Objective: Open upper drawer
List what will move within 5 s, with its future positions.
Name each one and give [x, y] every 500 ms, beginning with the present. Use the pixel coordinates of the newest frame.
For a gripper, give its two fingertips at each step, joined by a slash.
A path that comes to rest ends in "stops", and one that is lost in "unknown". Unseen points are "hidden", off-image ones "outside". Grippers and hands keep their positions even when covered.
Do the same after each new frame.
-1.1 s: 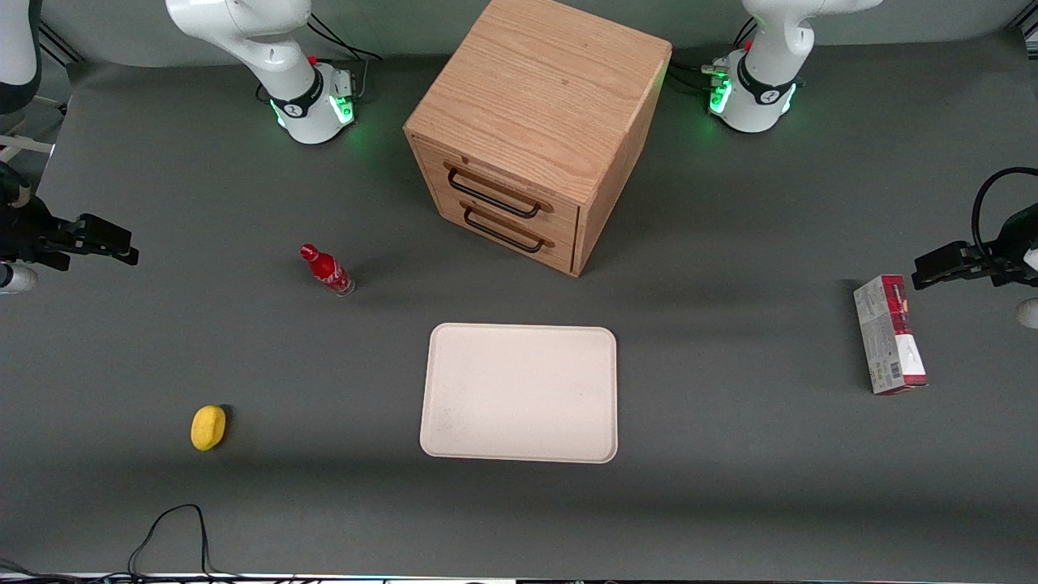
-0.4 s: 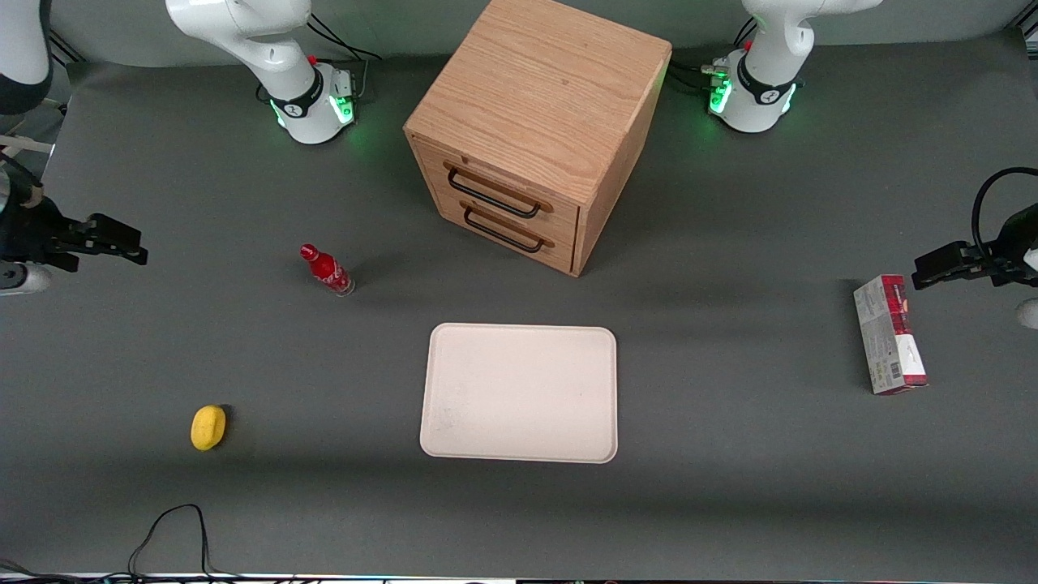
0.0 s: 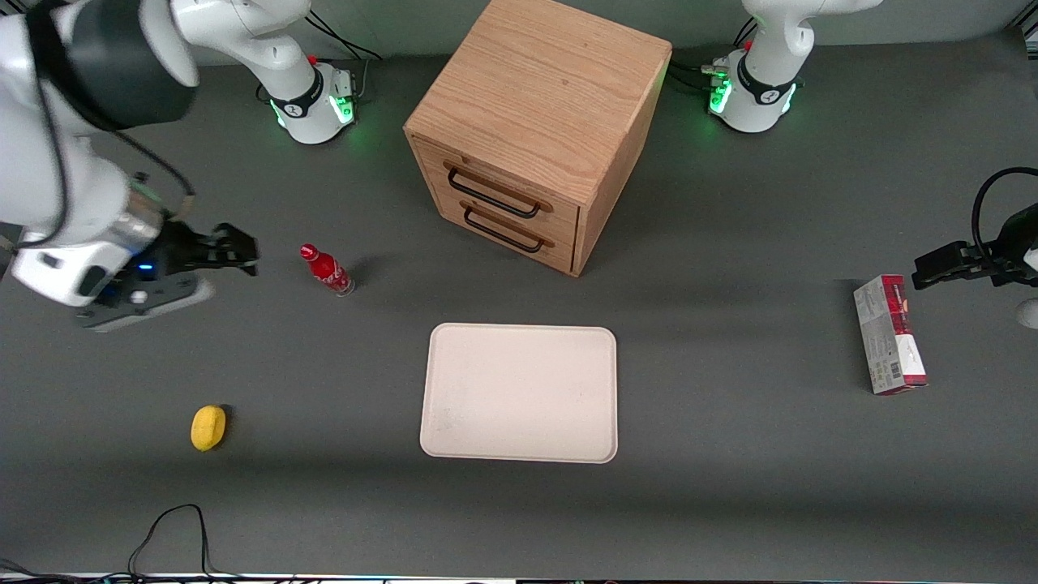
wooden upper drawer with black handle: [529, 131] [529, 131] [529, 131] [529, 131] [529, 131] [529, 131] [529, 131] [528, 134] [518, 150] [509, 167] [498, 187]
gripper: [188, 291]/[251, 271] [342, 268]/[394, 234] [423, 224]/[466, 184] [445, 213]/[479, 165] [452, 217]/[485, 171] [461, 230]/[492, 187] [465, 235]/[494, 193] [460, 241]/[490, 201] [456, 248]/[486, 208] [434, 280]/[466, 241] [424, 310]/[457, 270]

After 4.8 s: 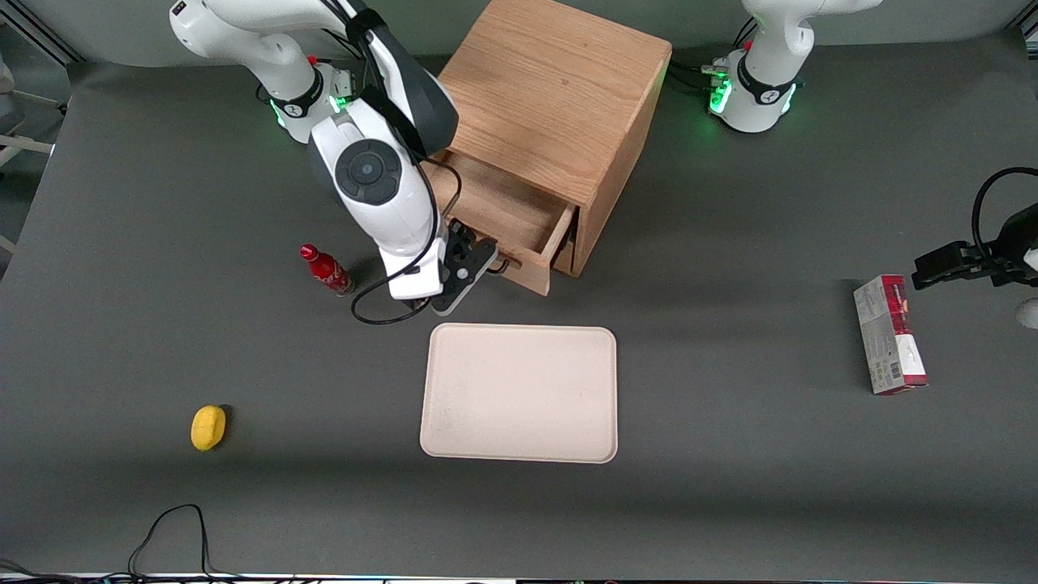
wooden upper drawer with black handle: [503, 178] [488, 205] [475, 227] [465, 243] [461, 251] stops
gripper: [430, 300]/[463, 260] [405, 329]/[438, 288] [390, 349]/[422, 307] [374, 368]/[408, 325] [370, 376]/[405, 333] [365, 381]/[399, 338] [352, 381]/[390, 335] [285, 345]/[339, 305] [154, 315]/[221, 291] [96, 299]/[161, 286] [80, 277]/[143, 268]

